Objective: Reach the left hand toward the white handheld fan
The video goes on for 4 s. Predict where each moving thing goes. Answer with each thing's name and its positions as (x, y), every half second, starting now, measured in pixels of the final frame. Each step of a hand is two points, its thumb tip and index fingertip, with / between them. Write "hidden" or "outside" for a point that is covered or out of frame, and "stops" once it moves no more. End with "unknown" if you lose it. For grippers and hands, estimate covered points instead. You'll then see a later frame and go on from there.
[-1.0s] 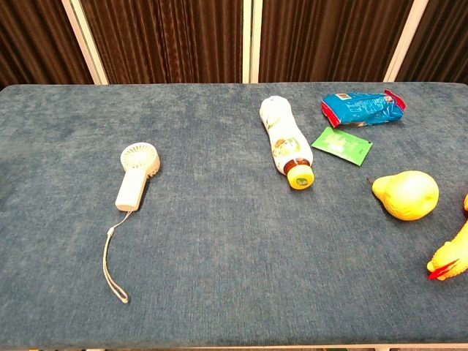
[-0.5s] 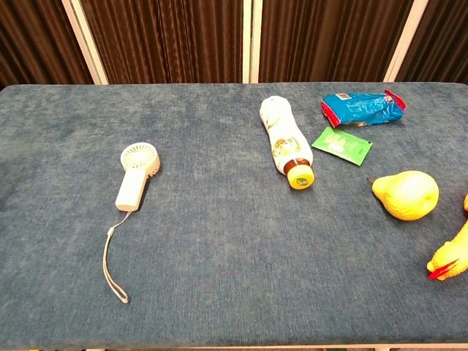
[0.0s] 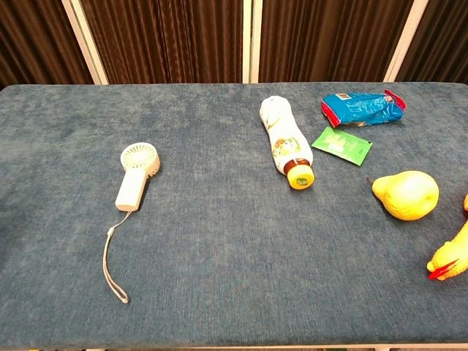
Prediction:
left robot hand: outside (31, 223)/(78, 172) (58, 217)/(103, 170) (80, 213)/(120, 171) (89, 211)/(127, 173) (97, 207)/(134, 170) (99, 211)/(135, 173) (100, 212)/(137, 174) (75, 162)/(112, 115)

